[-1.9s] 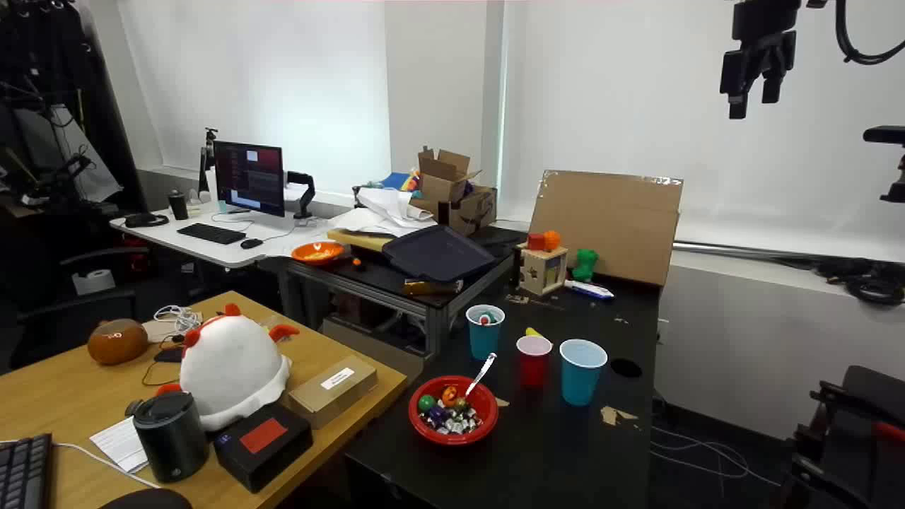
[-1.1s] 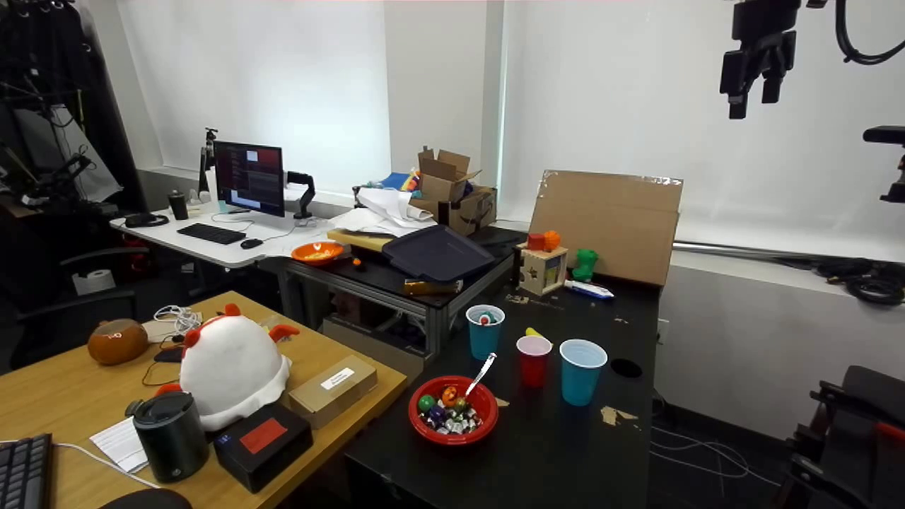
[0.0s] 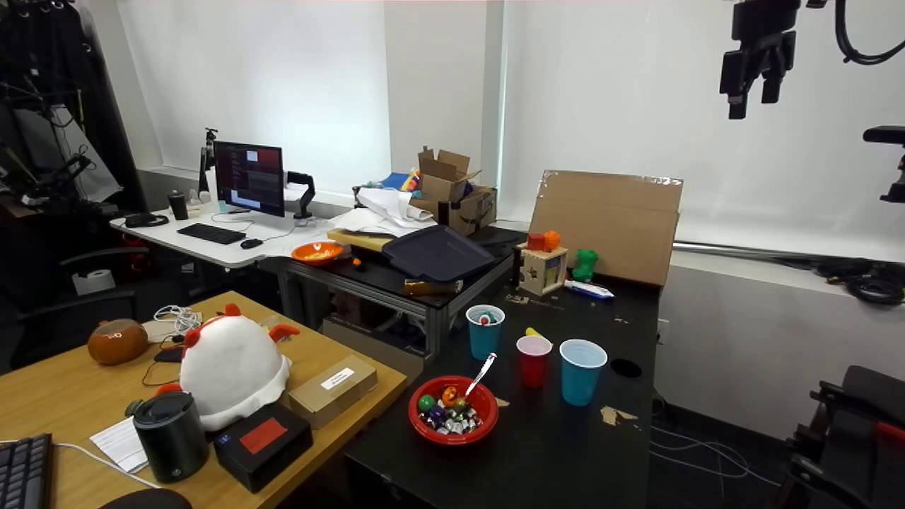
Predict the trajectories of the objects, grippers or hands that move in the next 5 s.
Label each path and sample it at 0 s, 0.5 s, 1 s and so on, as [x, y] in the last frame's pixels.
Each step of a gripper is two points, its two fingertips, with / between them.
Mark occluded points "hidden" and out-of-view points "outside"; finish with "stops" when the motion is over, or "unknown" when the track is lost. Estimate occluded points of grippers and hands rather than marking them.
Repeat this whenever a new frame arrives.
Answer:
gripper: [766, 103]/[737, 118] [751, 119]/[723, 133] [690, 160]/[663, 170] [623, 197]/[596, 209] [579, 228]/[551, 241] [539, 261]/[509, 277] [511, 294]/[481, 311] [512, 294]/[483, 312] [512, 294]/[483, 312] [512, 295]/[483, 312] [501, 307]/[472, 326]

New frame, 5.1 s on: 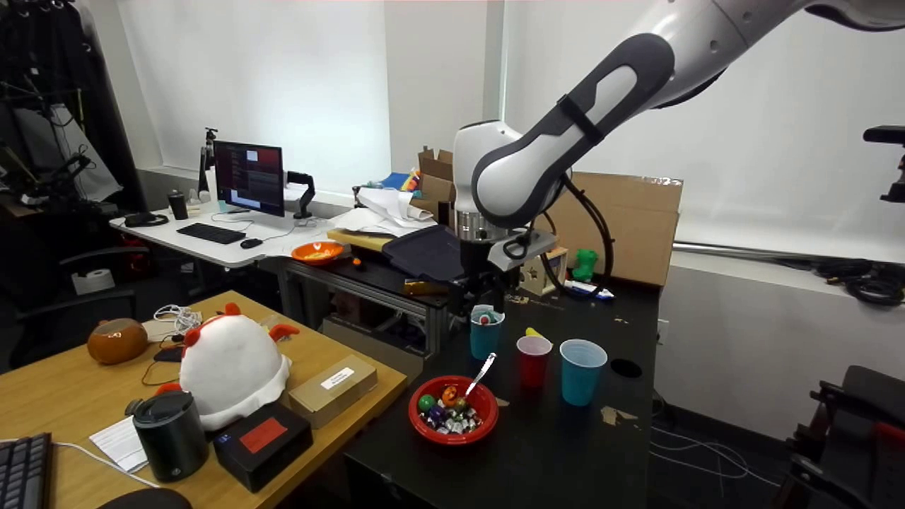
small orange toy: [452, 399] [452, 399] [452, 399] [452, 398] [452, 403] [453, 410] [453, 410] [454, 408] [455, 395] [466, 384] [492, 369]
gripper: [497, 311]/[467, 329] [474, 358]/[442, 375] [466, 383]/[433, 397] [462, 385]/[429, 400] [459, 393]/[427, 407] [449, 403]/[434, 410] [452, 404]/[437, 411] [447, 398]/[431, 405] [446, 381]/[430, 388] [458, 374]/[443, 380] [484, 361]/[470, 366]

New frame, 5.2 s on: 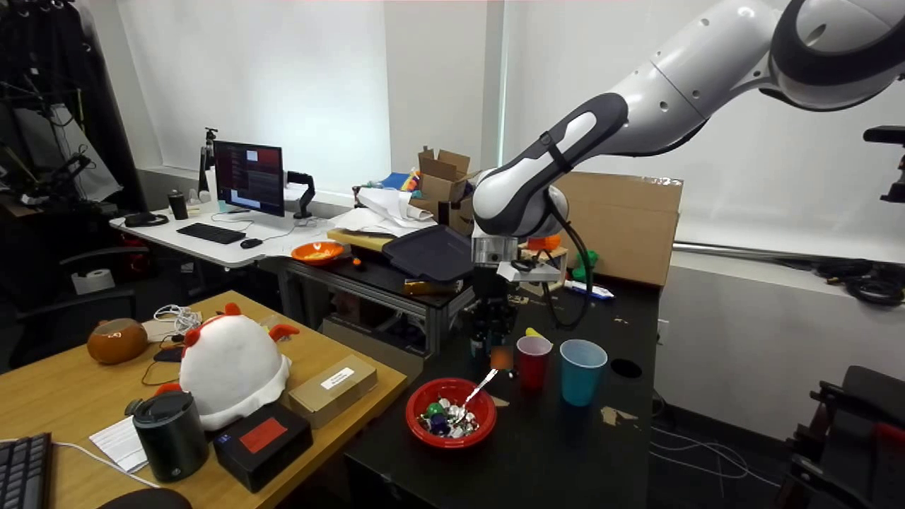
small orange toy: [503, 362] [528, 353] [555, 342] [578, 334] [585, 336] [588, 348] [593, 390] [598, 415] [603, 427] stops
large blue plastic cup: [581, 372] [581, 372] [581, 372] [581, 372] [581, 372] [584, 376] [597, 394] [603, 407] [604, 416] stops
gripper: [494, 357]/[480, 360] [521, 351]/[507, 351] [552, 341]/[537, 340] [576, 323]/[560, 322] [582, 331]/[565, 332] [586, 328]/[569, 330] [581, 329]/[558, 332] [585, 325]/[547, 330] [567, 340]/[529, 346] [550, 364]/[518, 378] [563, 381]/[543, 405]

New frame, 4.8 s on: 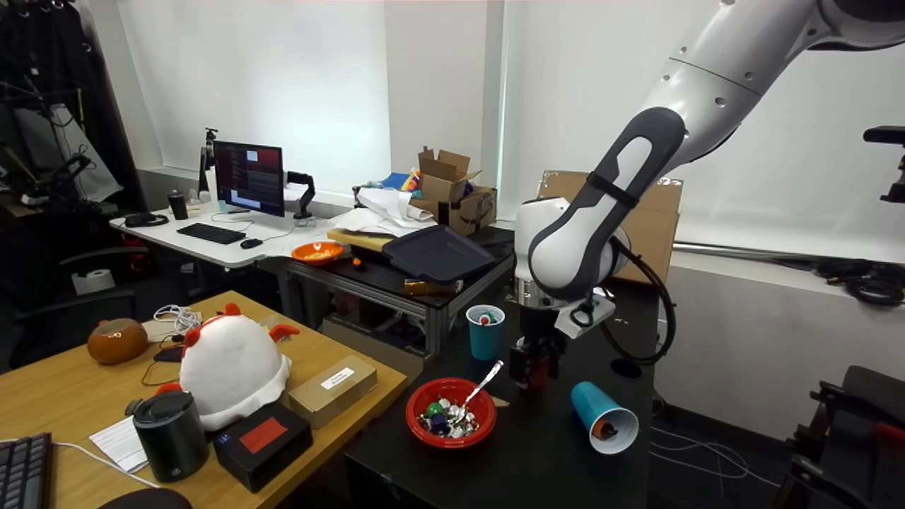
large blue plastic cup: [604, 417] [602, 417] [600, 417] [599, 417] [598, 416] [595, 413] [584, 406] [575, 403] [567, 402] [559, 400] [560, 407]
gripper: [552, 376]/[527, 396] [585, 380]/[572, 409] [610, 371]/[608, 409] [608, 385]/[609, 426] [606, 389]/[609, 430] [595, 386]/[595, 417] [592, 391]/[592, 399] [584, 372]/[584, 374] [570, 367]/[570, 368] [564, 394]/[564, 395] [574, 411]/[573, 412]

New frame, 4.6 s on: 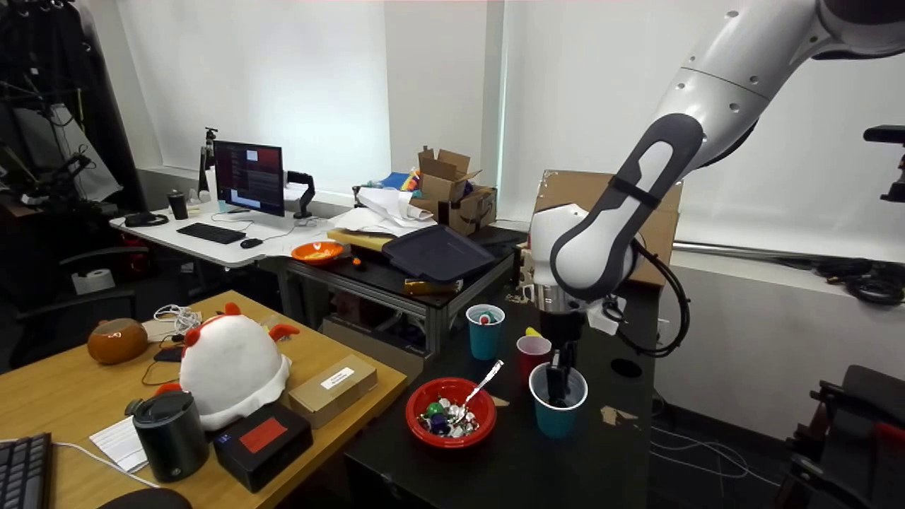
large blue plastic cup: [557, 400] [560, 408] [563, 416] stops
gripper: [566, 399]/[565, 400] [575, 413]/[574, 413] [575, 411]/[569, 417] [573, 402]/[559, 416] [559, 370]/[544, 386] [535, 334]/[519, 352] [490, 349]/[467, 368] [452, 384]/[420, 403] [442, 393]/[402, 402] [452, 391]/[411, 396] [466, 396]/[426, 400]

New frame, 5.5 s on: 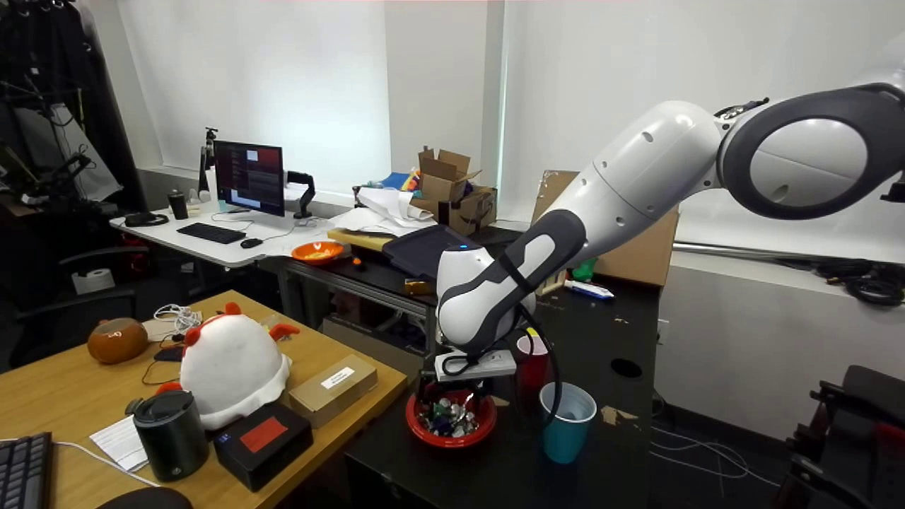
gripper: [473, 411]/[432, 416] [471, 403]/[435, 408] [464, 403]/[448, 406] [481, 406]/[444, 414] [477, 406]/[436, 414] [469, 417]/[450, 420] [456, 421]/[455, 421] [453, 419]/[453, 419] [454, 426]/[433, 428] [463, 416]/[418, 416] [476, 421]/[430, 425]

